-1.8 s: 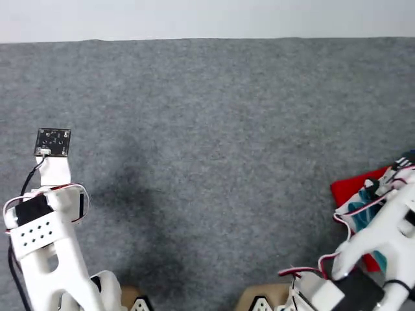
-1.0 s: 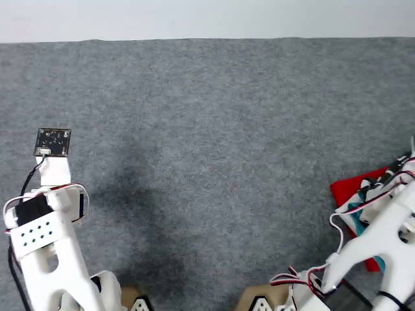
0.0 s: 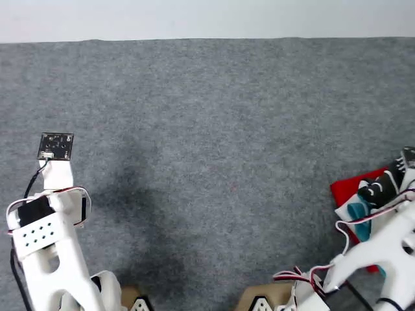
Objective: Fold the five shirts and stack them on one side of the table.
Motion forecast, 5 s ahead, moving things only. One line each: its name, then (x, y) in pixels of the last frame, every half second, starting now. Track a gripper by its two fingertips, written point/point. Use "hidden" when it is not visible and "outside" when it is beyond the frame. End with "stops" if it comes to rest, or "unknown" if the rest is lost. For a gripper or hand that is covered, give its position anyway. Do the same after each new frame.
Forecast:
dark green printed shirt: (397, 195) (401, 196) (400, 197) (398, 196) (394, 196) (390, 197) (385, 204) (387, 208) stops
right gripper: (389, 204)/(394, 208) (405, 215)/(410, 220) (402, 215)/(407, 220) (395, 216)/(400, 221) (387, 201)/(392, 205) (377, 181)/(383, 184) (372, 174)/(378, 178) (387, 197)/(392, 201) (400, 218)/(405, 223) (403, 220)/(412, 230) outside

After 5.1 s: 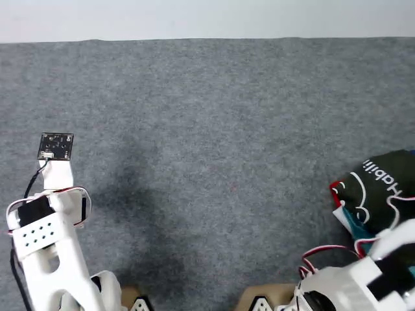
left gripper: (65, 201)/(72, 201) (65, 201)/(72, 201) (65, 201)/(72, 201) (73, 199)/(80, 200) (77, 199)/(83, 200) (77, 199)/(83, 200) (77, 199)/(83, 200) (77, 199)/(83, 200) (75, 197)/(81, 197) (76, 194)/(83, 194) (95, 196)/(102, 196)
right gripper: outside outside outside (372, 162)/(386, 170) (369, 166)/(381, 173) (364, 172)/(372, 178) (349, 178)/(356, 181) (347, 170)/(354, 173) (353, 173)/(360, 176) (357, 179)/(364, 183) (348, 189)/(355, 192)

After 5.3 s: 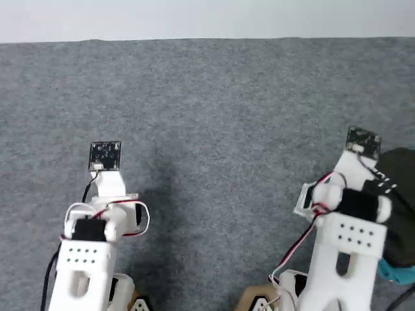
left gripper: (112, 201)/(118, 201) (113, 220)/(119, 220) (112, 227)/(119, 227) stops
right gripper: (333, 196)/(340, 198) (325, 213)/(331, 215) (316, 227)/(322, 229) (311, 233)/(318, 235) stops

